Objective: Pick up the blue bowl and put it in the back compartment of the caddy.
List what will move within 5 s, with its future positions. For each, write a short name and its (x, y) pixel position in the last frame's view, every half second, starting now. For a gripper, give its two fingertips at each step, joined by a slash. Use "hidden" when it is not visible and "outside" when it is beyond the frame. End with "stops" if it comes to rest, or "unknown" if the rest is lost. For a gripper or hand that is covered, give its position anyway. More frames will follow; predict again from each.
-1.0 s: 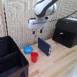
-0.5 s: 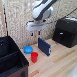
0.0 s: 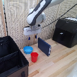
blue bowl: (28, 50) (28, 50) (28, 50) (28, 50) (27, 47) (27, 44) (27, 36) (25, 28) (19, 19) (9, 22) (1, 33)
gripper: (36, 38)/(30, 39) (35, 43)/(29, 44) (35, 46)/(29, 48) (33, 48)/(29, 48) (31, 48)/(30, 49) (31, 44)/(31, 44) (32, 35)/(32, 35) (30, 26)/(30, 26) (25, 17)/(25, 17) (16, 20)/(16, 20) (8, 30)/(7, 30)

